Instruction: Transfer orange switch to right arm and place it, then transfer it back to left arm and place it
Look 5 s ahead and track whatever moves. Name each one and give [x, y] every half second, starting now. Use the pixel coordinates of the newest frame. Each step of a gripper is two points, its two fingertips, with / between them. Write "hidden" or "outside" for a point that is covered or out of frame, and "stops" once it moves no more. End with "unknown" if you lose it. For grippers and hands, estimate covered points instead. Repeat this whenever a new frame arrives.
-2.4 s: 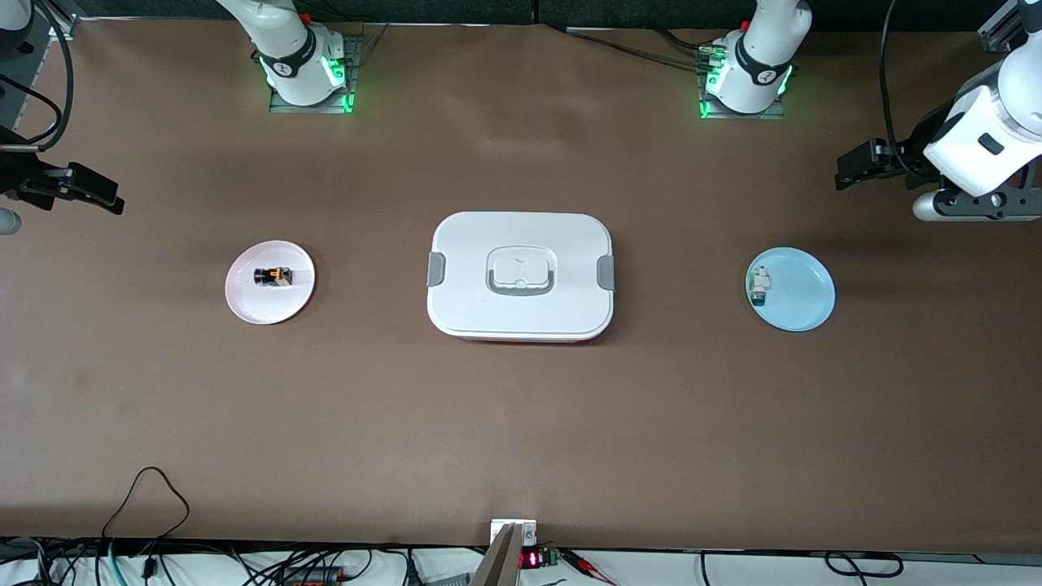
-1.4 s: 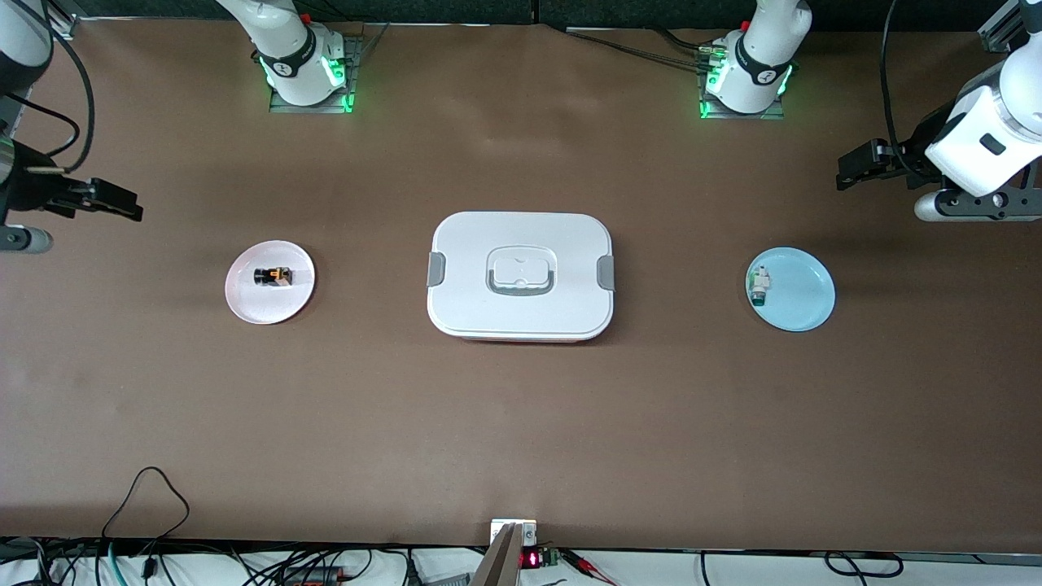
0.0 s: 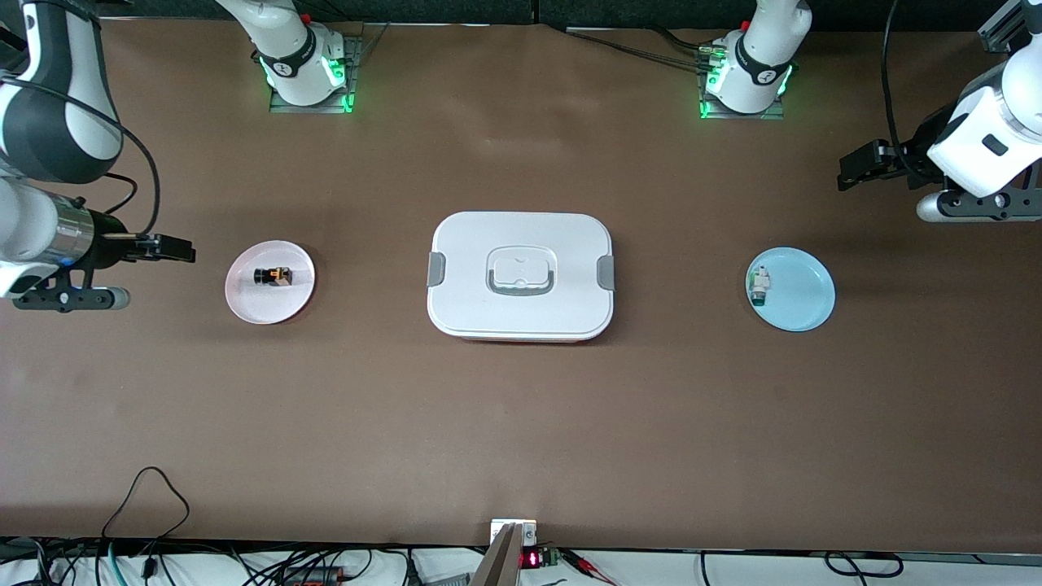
robot's right gripper: [137, 256]/[190, 256] [173, 269]/[226, 267] [211, 272]/[259, 267] [224, 273]/[270, 266] [243, 280]/[286, 273] [246, 282]/[289, 276] [247, 279]/[290, 275] [250, 276]/[292, 272] [248, 280]/[280, 274] stops

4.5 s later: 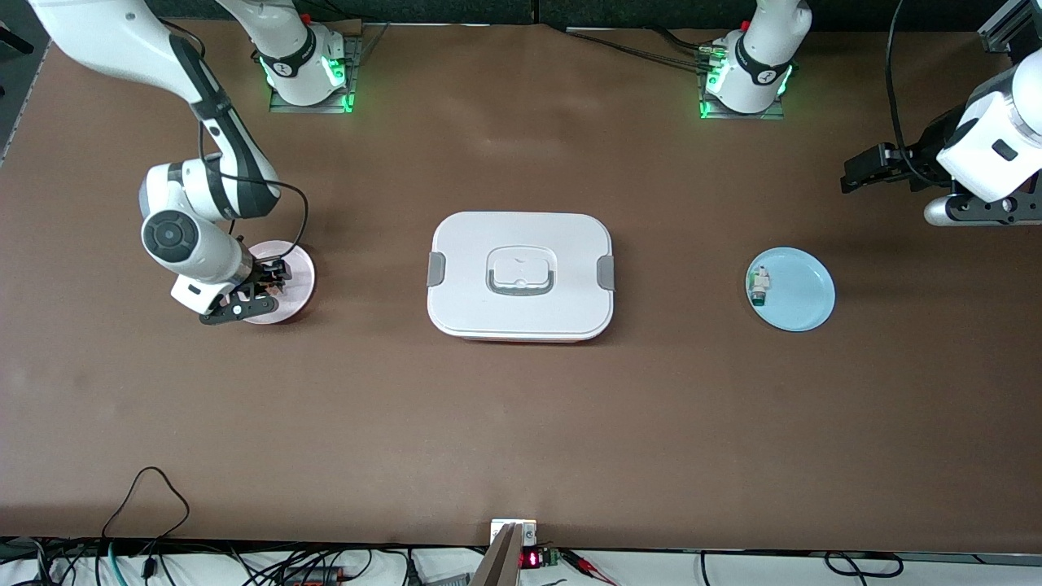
orange and black switch: [270, 273] [270, 269] [269, 264] [326, 238] [383, 231] [440, 236] [500, 240] [553, 225] [565, 225] stops
robot's left gripper: [843, 186]/[907, 186] [843, 187]/[907, 186] [843, 186]/[906, 186] [843, 186]/[906, 186] [843, 186]/[906, 186] [842, 186]/[905, 186] [842, 186]/[905, 186] [808, 172]/[868, 177] [705, 149]/[743, 167] [682, 232]/[683, 228] [639, 235]/[635, 229]
robot's right gripper: [245, 288]/[278, 282] [242, 286]/[280, 276] [242, 274]/[285, 256] [302, 261]/[339, 224] [381, 252]/[403, 203] [437, 267]/[445, 216] [509, 268]/[513, 217] [559, 250]/[564, 199] [573, 248]/[580, 197] stops

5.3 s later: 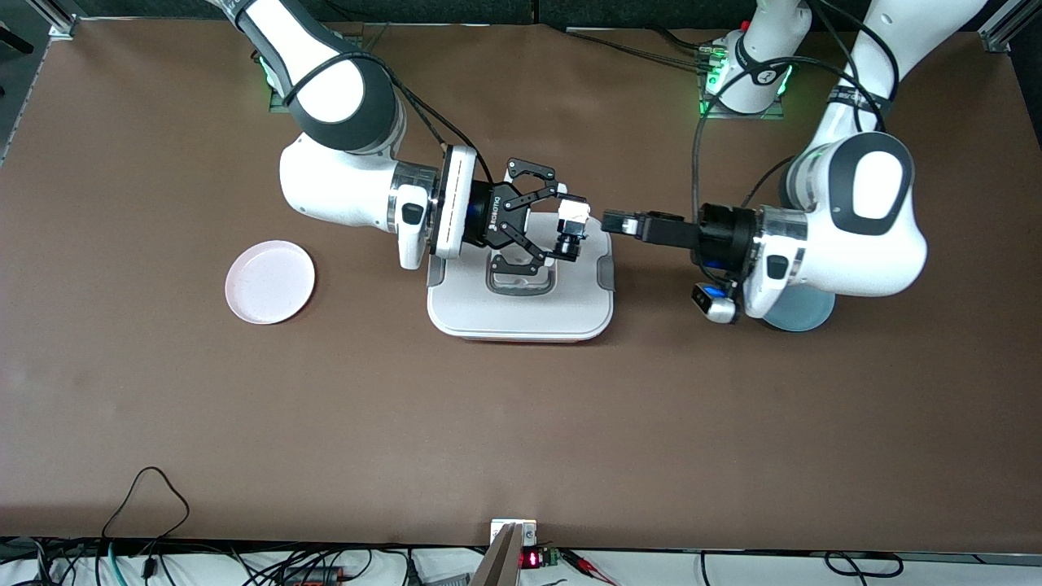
orange and black switch: [570, 230] [571, 231] [571, 231] [572, 231] [577, 230] [605, 220] [634, 210] [670, 211] [713, 222] [754, 233] [770, 247]
robot's left gripper: [601, 221]/[602, 217] [573, 218]/[578, 214] [566, 216]/[569, 214] [566, 215]/[568, 215] [566, 216]/[568, 215] [574, 209]/[578, 210] [619, 191]/[628, 198] [680, 180]/[691, 193] [725, 181]/[733, 197] [769, 215]/[773, 232] [796, 244]/[798, 260]
robot's right gripper: [575, 256]/[584, 205] [575, 256]/[585, 206] [575, 256]/[585, 206] [576, 256]/[586, 206] [569, 263]/[583, 196] [570, 263]/[583, 196] [523, 286]/[541, 221] [416, 322]/[442, 267] [363, 308]/[397, 271] [290, 268]/[331, 245] [185, 237]/[244, 217]

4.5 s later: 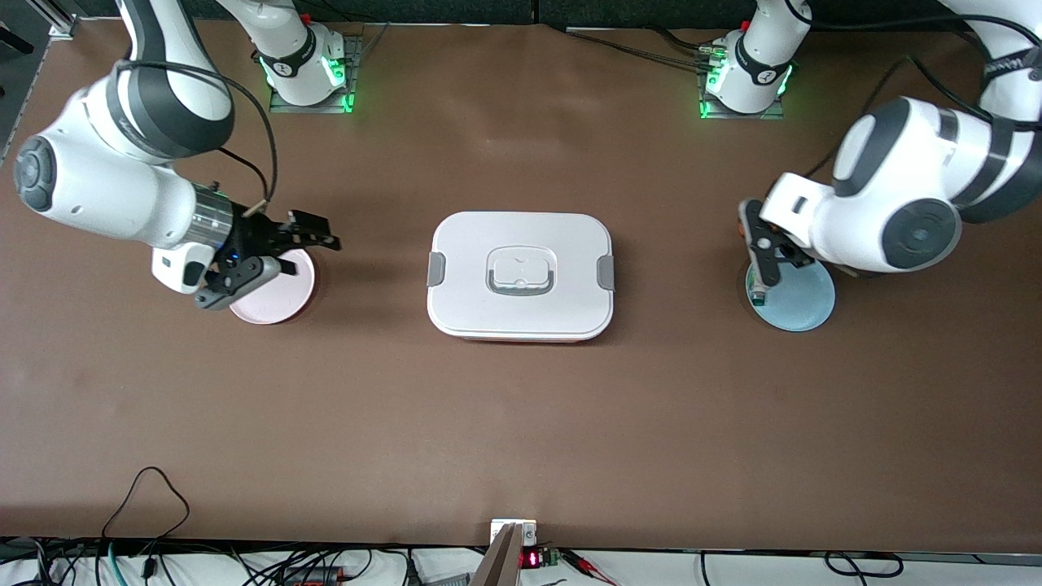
orange and black switch: [754, 233] [770, 247] [785, 261] [797, 273] [794, 278] stops
robot's left gripper: [767, 213]/[771, 230] [795, 243]/[797, 259] [811, 256]/[813, 272] [805, 267]/[807, 282] [800, 272]/[802, 286] [796, 274]/[798, 288] [795, 274]/[798, 289] [794, 266]/[799, 298] [802, 268]/[810, 308] [825, 268]/[839, 310] [839, 262]/[871, 300]
robot's right gripper: [293, 269]/[334, 246] [190, 238]/[248, 218] [70, 237]/[139, 230] [52, 211]/[112, 222] [60, 197]/[124, 202] [64, 172]/[125, 179] [69, 170]/[131, 174] [52, 170]/[116, 174] stops

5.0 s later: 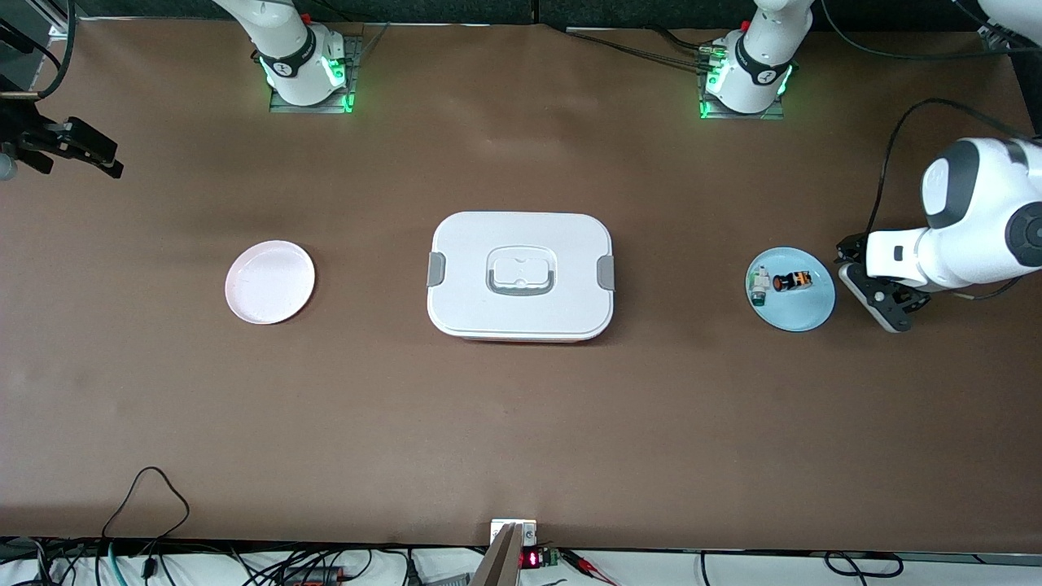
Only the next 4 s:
robot's left gripper: [839, 261]/[872, 298] [877, 248]/[932, 273] [887, 221]/[948, 233] [879, 206]/[941, 220] [869, 201]/[934, 215] [866, 198]/[933, 213] [869, 198]/[936, 213] [869, 202]/[937, 213] [869, 183]/[938, 191]

